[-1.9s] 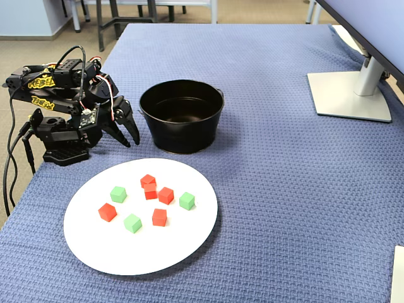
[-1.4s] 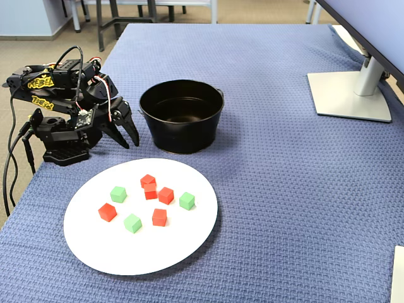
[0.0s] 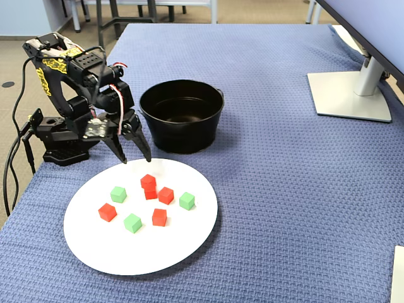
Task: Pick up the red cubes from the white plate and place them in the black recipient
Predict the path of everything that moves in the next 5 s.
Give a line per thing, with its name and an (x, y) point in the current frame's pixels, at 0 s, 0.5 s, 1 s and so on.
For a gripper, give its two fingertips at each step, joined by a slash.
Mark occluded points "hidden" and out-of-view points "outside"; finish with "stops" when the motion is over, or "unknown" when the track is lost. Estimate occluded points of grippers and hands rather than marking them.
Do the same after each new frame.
red cube: (148, 182) (148, 182) (148, 182) (148, 182) (149, 182) (146, 184) (148, 142) (160, 91) (176, 118) (179, 124) (179, 124)
gripper: (130, 166)/(143, 165) (131, 167)/(144, 160) (131, 179)/(143, 171) (140, 190)/(150, 183) (140, 191)/(150, 184) (142, 195)/(150, 189) (143, 164)/(145, 162) (163, 98)/(164, 96) (177, 102)/(195, 87) (146, 177)/(163, 173) (134, 199)/(146, 195)

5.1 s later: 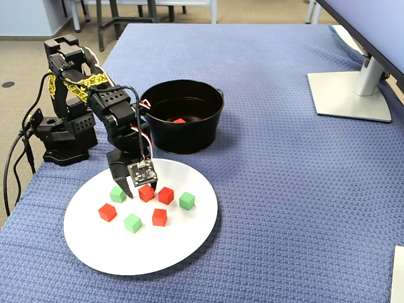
red cube: (146, 193) (143, 191) (154, 151) (181, 106) (191, 126) hidden hidden hidden hidden hidden hidden
red cube: (166, 196) (166, 196) (166, 196) (166, 196) (166, 196) (166, 196) (166, 196) (165, 195) (164, 185) (173, 149) (177, 138)
gripper: (136, 200)/(147, 196) (138, 202)/(142, 200) (151, 164)/(154, 164) (175, 90)/(178, 87) (170, 135)/(189, 129) (165, 180)/(176, 184) (164, 185)/(175, 189) (163, 191)/(171, 195) (162, 192)/(164, 193) (176, 133)/(178, 133) (179, 93)/(198, 86)

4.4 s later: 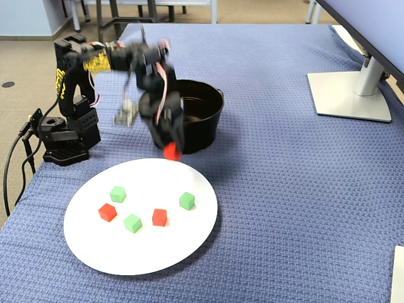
red cube: (172, 151) (176, 140) (180, 129) (184, 117) stops
red cube: (160, 217) (160, 217) (160, 217) (160, 217) (160, 217) (160, 217) (158, 216) (157, 215) (157, 209) (168, 144) (178, 120)
gripper: (172, 153)/(174, 154) (179, 90)/(192, 85) (159, 158)/(173, 157) (147, 197)/(162, 197) (147, 212)/(162, 213) (149, 221)/(163, 222) (152, 223)/(156, 223) (151, 222)/(160, 223) (154, 221)/(156, 221) (166, 150)/(169, 149) (172, 105)/(189, 97)

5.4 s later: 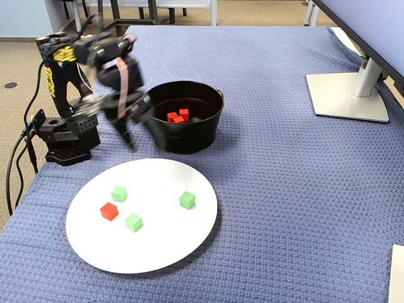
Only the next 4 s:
red cube: (108, 212) (108, 212) (108, 212) (106, 212) (109, 190) (150, 122) hidden hidden hidden
gripper: (139, 154)/(157, 154) (104, 192)/(115, 198) (99, 206)/(110, 212) (101, 213)/(109, 217) (98, 210)/(100, 211) (155, 118)/(157, 117) (175, 92)/(190, 85) (140, 150)/(141, 150) (143, 147)/(144, 147)

